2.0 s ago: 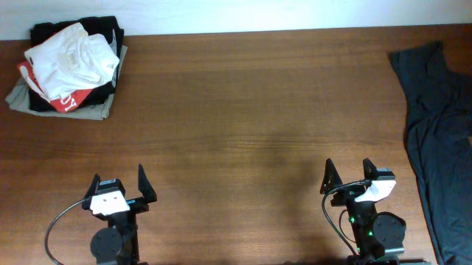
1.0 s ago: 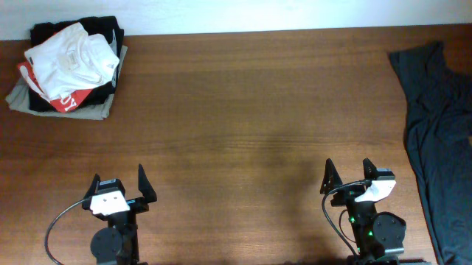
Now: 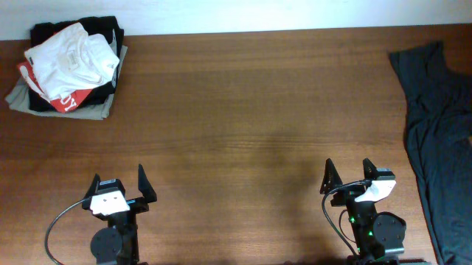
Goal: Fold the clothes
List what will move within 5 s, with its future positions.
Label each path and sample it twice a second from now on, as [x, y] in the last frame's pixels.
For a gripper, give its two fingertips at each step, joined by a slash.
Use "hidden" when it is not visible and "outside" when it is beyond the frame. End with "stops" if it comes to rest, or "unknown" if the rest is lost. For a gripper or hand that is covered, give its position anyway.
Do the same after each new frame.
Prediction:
robot's right gripper: [330, 160]/[364, 160] [306, 173]/[324, 165] [326, 157]/[354, 144] [370, 71]/[411, 82] [395, 75]/[431, 86] [400, 84]/[435, 89] [400, 96]/[423, 97] [410, 98]/[422, 98] stops

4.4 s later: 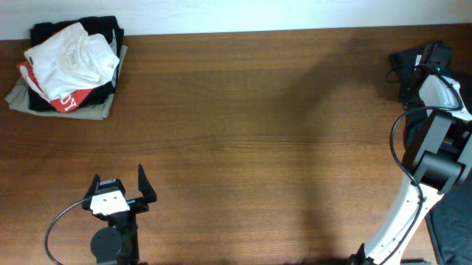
dark green t-shirt: [444, 147] [444, 147] [444, 147] [444, 147] [444, 147] [441, 145] [410, 135] [315, 119] [271, 122] [264, 124] [264, 124]
robot's right gripper: [414, 100]/[421, 100] [413, 100]/[421, 100] [407, 96]/[412, 96] [406, 96]/[413, 96] [410, 99]/[417, 100] [411, 98]/[411, 98] [382, 68]/[382, 68] [248, 84]/[248, 84] [204, 119]/[217, 114] [242, 90]/[266, 86] [203, 131]/[229, 125]

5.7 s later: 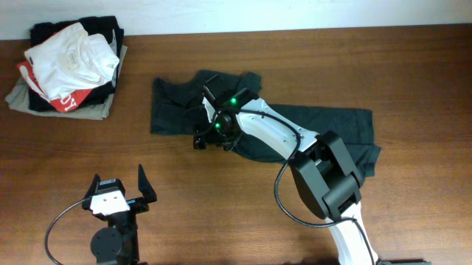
dark green t-shirt: [264, 124] [264, 124] [264, 124] [261, 126] [248, 140] [237, 151] [228, 158] stops
robot's right gripper: [195, 147]/[217, 145] [196, 146]/[215, 144] [201, 142]/[211, 141] [205, 142]/[205, 142] [188, 145]/[188, 145] [164, 183]/[178, 176] [231, 106]/[263, 106] [227, 119]/[248, 119] [213, 140]/[233, 137] [222, 141]/[237, 139] [239, 136]/[239, 136]

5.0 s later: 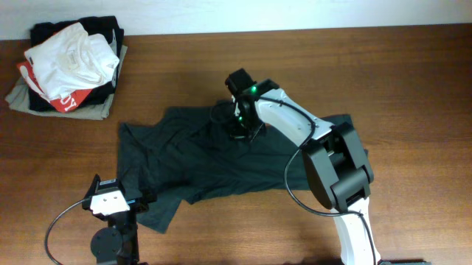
dark green t-shirt: [229, 158] [231, 144] [232, 137] [232, 137] [232, 137] [232, 137] [232, 137] [232, 137] [232, 137] [232, 137] [238, 135]
robot's right gripper: [238, 138]/[238, 138] [232, 73]/[232, 73] [277, 30]/[307, 36] [314, 49]/[339, 66] [347, 97]/[380, 112] [342, 137]/[380, 149] [331, 149]/[363, 167] [337, 149]/[368, 167] [336, 138]/[362, 154] [335, 140]/[355, 152] [345, 137]/[345, 137]

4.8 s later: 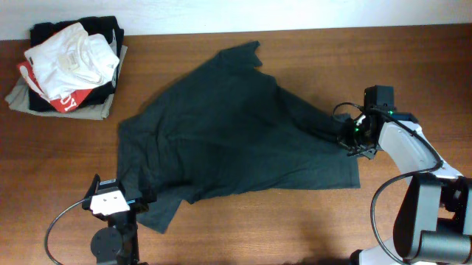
dark green t-shirt: [232, 137] [250, 132] [259, 125] stops
robot's left gripper: [99, 175]/[139, 166] [99, 175]/[139, 166] [99, 175]/[139, 166] [99, 175]/[139, 166] [103, 173]/[143, 165] [135, 159]/[174, 171] [151, 141]/[182, 147] [147, 182]/[185, 175] [159, 219]/[195, 206] [154, 227]/[189, 211] [159, 233]/[193, 219]
robot's right gripper: [345, 143]/[345, 143] [365, 52]/[365, 52] [361, 65]/[390, 84] [362, 96]/[393, 116] stops

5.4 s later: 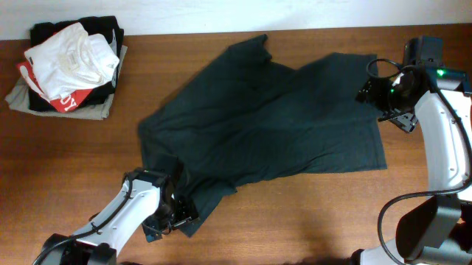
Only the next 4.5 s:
dark green t-shirt: [259, 125] [259, 126] [259, 126] [259, 126] [259, 126] [259, 126] [259, 126] [260, 130] [265, 127] [271, 124]
robot's left gripper: [163, 236]/[193, 222] [176, 236]/[187, 229] [185, 231]/[185, 231] [185, 231]/[185, 231] [185, 231]/[185, 231] [185, 231]/[185, 231] [185, 231]/[185, 231] [179, 240]/[179, 240] [159, 201]/[159, 201] [117, 173]/[117, 173]
robot's right gripper: [361, 99]/[393, 119] [361, 99]/[393, 119] [362, 96]/[393, 117] [367, 128]/[401, 149] [371, 164]/[395, 191] [373, 163]/[390, 182] [377, 165]/[390, 180] [379, 173]/[379, 173] [401, 158]/[401, 158] [423, 154]/[423, 154]

